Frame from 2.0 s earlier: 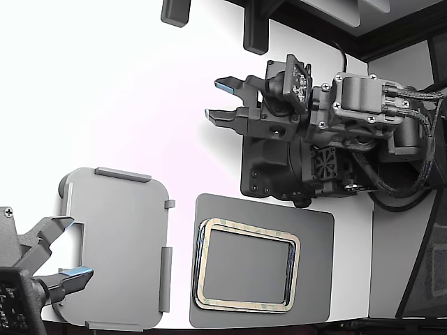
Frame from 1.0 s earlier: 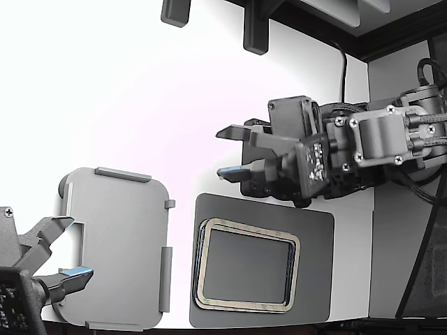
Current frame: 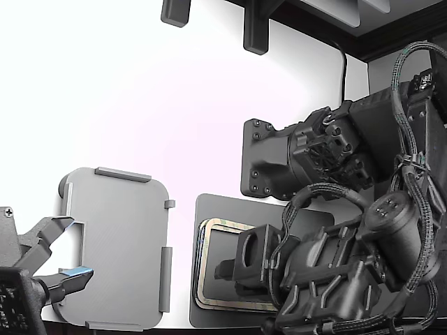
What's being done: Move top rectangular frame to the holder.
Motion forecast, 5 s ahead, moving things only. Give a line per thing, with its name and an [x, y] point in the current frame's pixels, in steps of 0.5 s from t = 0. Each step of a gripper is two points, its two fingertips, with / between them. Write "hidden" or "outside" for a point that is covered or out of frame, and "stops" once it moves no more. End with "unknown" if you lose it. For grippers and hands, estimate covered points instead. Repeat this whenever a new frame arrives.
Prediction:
tan rectangular frame: [249, 267] [249, 267] [249, 267] [249, 267] [249, 267] [249, 267] [250, 266] [251, 265] [252, 265] [254, 269] [227, 267]
right gripper: [214, 272]/[237, 282] [204, 275]/[227, 280] [196, 277]/[218, 280] [195, 273]/[213, 275] [196, 270]/[210, 272] [197, 268]/[207, 269] [199, 266]/[206, 267] [200, 264]/[207, 265] [201, 263]/[208, 264] [207, 263]/[214, 266] [196, 237]/[200, 241]

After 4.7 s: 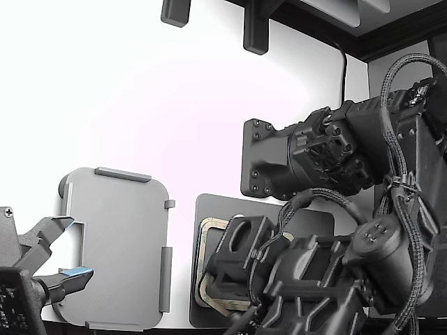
tan rectangular frame: [254, 271] [209, 265] [168, 260] [148, 257] [127, 255] [122, 253] [120, 251] stops
right gripper: [209, 264]/[216, 267] [187, 220]/[190, 224] [166, 184]/[166, 190] [147, 181]/[147, 187] [129, 178]/[128, 184] [125, 176]/[124, 183] stops

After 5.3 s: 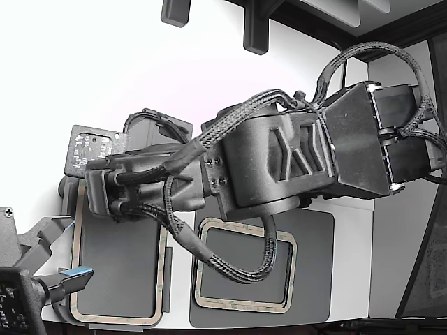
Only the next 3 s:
right gripper: [122, 175]/[121, 181] [122, 175]/[121, 184] [122, 167]/[118, 186] [128, 125]/[119, 146] [178, 63]/[168, 95] [203, 76]/[195, 107] [212, 85]/[205, 115]

